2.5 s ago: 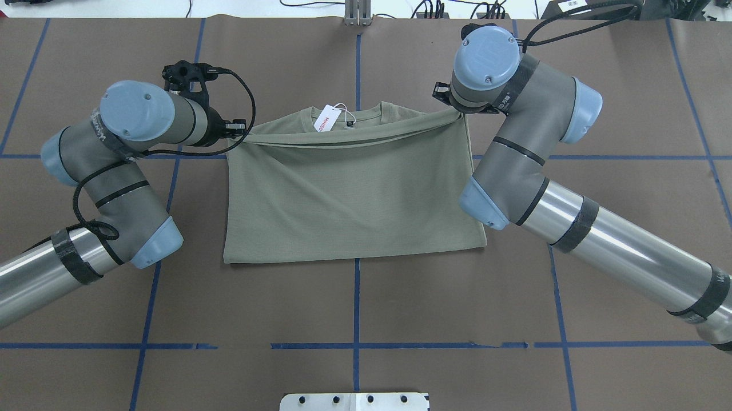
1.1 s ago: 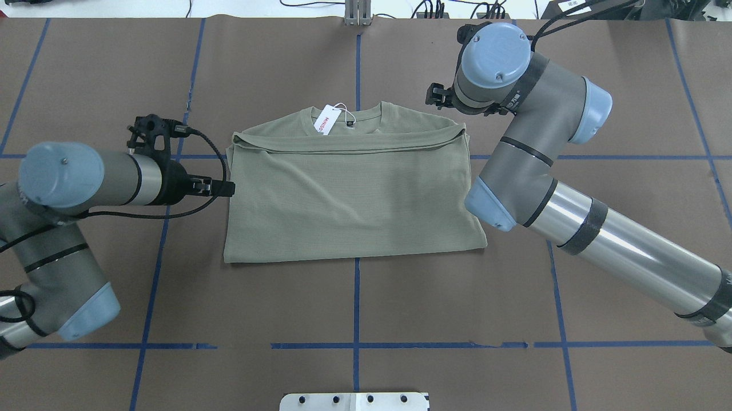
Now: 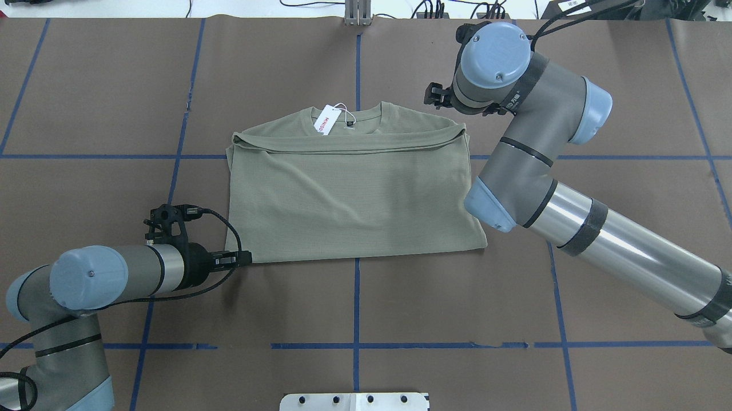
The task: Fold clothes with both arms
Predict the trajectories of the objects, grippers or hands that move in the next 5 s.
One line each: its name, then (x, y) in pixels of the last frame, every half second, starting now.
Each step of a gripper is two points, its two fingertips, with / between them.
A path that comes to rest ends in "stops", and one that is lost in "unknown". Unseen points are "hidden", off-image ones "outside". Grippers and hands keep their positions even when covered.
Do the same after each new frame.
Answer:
olive green T-shirt: (353, 187) (353, 187) (349, 183) (325, 172) (307, 157) (297, 146) stops
robot's left gripper: (227, 259)/(252, 257) (236, 257)/(238, 257) (217, 227)/(219, 227) (183, 149)/(185, 149) (193, 79)/(194, 80) (183, 60)/(203, 64) (174, 65)/(212, 74) (180, 74)/(218, 82) (184, 79)/(221, 86) (183, 82)/(220, 90) (184, 87)/(221, 94)
robot's right gripper: (439, 105)/(481, 111) (438, 106)/(481, 111) (439, 106)/(481, 112) (438, 107)/(481, 113) (437, 107)/(480, 113) (421, 114)/(462, 123) (389, 132)/(423, 147) (376, 161)/(405, 173) (377, 173)/(401, 182) (380, 176)/(389, 180) (384, 176)/(385, 177)

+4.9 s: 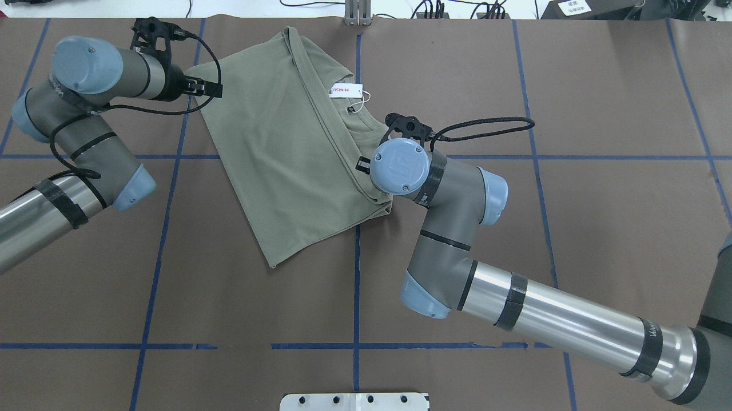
olive green T-shirt: (297, 146) (301, 157) (332, 199) (336, 206) (340, 212) stops
robot's left gripper: (184, 85)/(220, 92) (185, 89)/(222, 96) (187, 89)/(223, 95) (188, 88)/(224, 95) (192, 91)/(228, 98) (196, 95)/(231, 103) (197, 97)/(232, 103) (194, 99)/(230, 105) stops
robot's right gripper: (383, 177)/(385, 177) (391, 199)/(392, 199) (409, 262)/(410, 262) (412, 284)/(417, 286) (392, 262)/(428, 266) (378, 271)/(421, 265) (381, 276)/(411, 269) (381, 277)/(409, 269) (377, 280)/(403, 273) (381, 279)/(400, 273) (383, 277)/(398, 272)

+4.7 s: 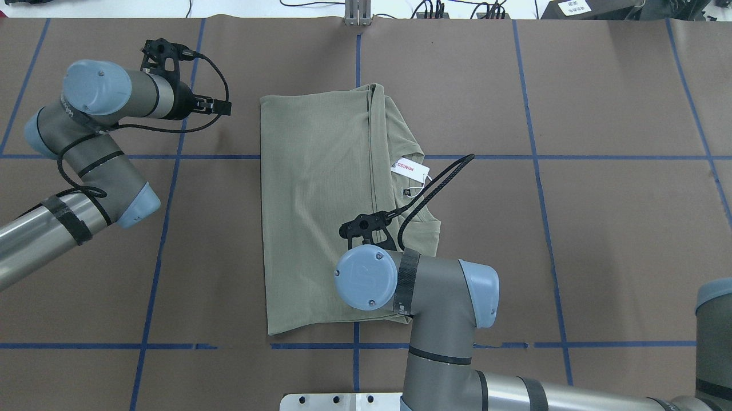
robot's right gripper: (382, 278)/(400, 272) (384, 276)/(398, 271) (388, 273)/(392, 271) (401, 269)/(402, 269) (437, 268)/(438, 268) (426, 250)/(455, 243) (381, 195)/(425, 187) (379, 178)/(420, 168) (381, 179)/(420, 169) (391, 181)/(429, 169) (420, 170)/(457, 156)

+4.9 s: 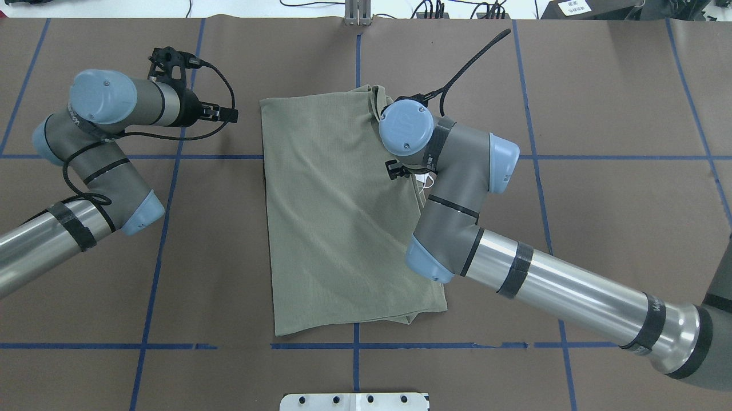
robot's left gripper: (202, 110)/(236, 116) (202, 109)/(237, 116) (209, 111)/(244, 114) (213, 168)/(247, 164) (233, 260)/(265, 246) (256, 309)/(281, 288) (268, 323)/(294, 302) (274, 331)/(299, 310) (284, 327)/(302, 312) (285, 325)/(301, 312) (294, 318)/(295, 317)
robot's right gripper: (408, 173)/(445, 160) (450, 161)/(488, 147) (435, 153)/(476, 145) (443, 184)/(483, 191) (449, 207)/(484, 224) (446, 213)/(481, 230) (445, 215)/(480, 232) (445, 216)/(480, 233) (444, 216)/(479, 233) (441, 217)/(476, 234) (425, 224)/(457, 244)

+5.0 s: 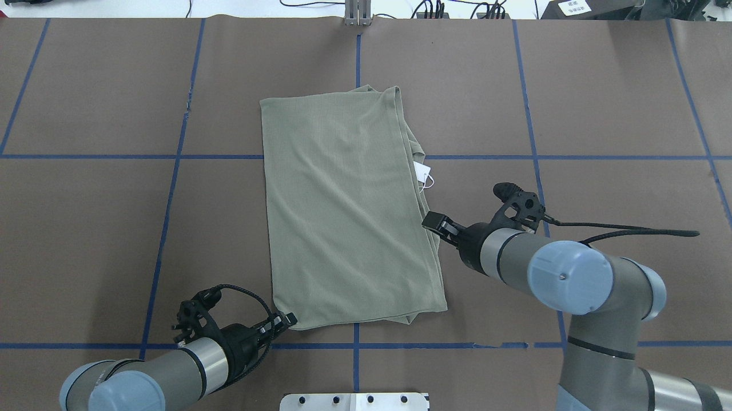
olive green T-shirt: (349, 211) (349, 211) (349, 211) (349, 211) (349, 211) (350, 226) (351, 243) (352, 258) (352, 243) (352, 225) (353, 220)
robot's left gripper: (294, 318)/(295, 317) (295, 316)/(296, 315) (295, 316)/(296, 315) (294, 317)/(295, 316) (294, 317)/(295, 316) (294, 316)/(295, 315) (282, 316)/(283, 315) (261, 334)/(262, 333) (280, 290)/(281, 289) (278, 217)/(279, 217) (279, 186)/(280, 185)
robot's right gripper: (425, 223)/(457, 244) (396, 259)/(428, 279) (397, 284)/(432, 302) (399, 286)/(433, 303) (402, 287)/(425, 299) (410, 290)/(412, 291) (416, 291)/(418, 293) (433, 312)/(436, 314) (417, 266)/(420, 267) (408, 213)/(411, 215) (390, 184)/(393, 185)

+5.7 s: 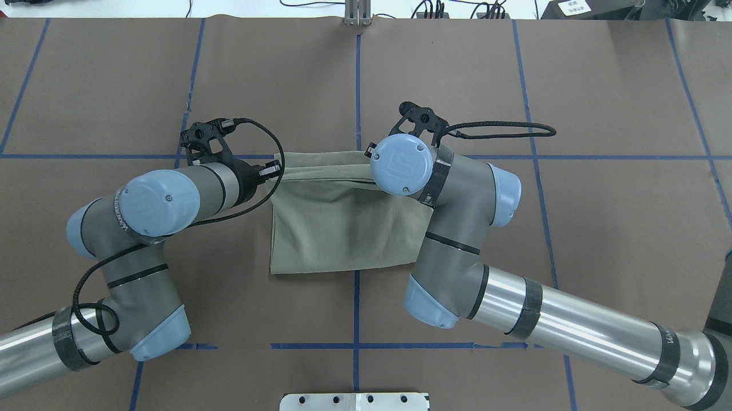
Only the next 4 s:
robot's left gripper: (271, 171)/(272, 170) (280, 162)/(282, 162) (280, 159)/(282, 159) (251, 146)/(284, 144) (243, 143)/(282, 141) stops
robot's right gripper: (395, 165)/(398, 166) (394, 158)/(399, 161) (391, 156)/(406, 163) (361, 149)/(401, 164) (350, 176)/(390, 188) (356, 145)/(389, 158) (367, 141)/(392, 152) (372, 143)/(377, 145) (377, 142)/(377, 142)

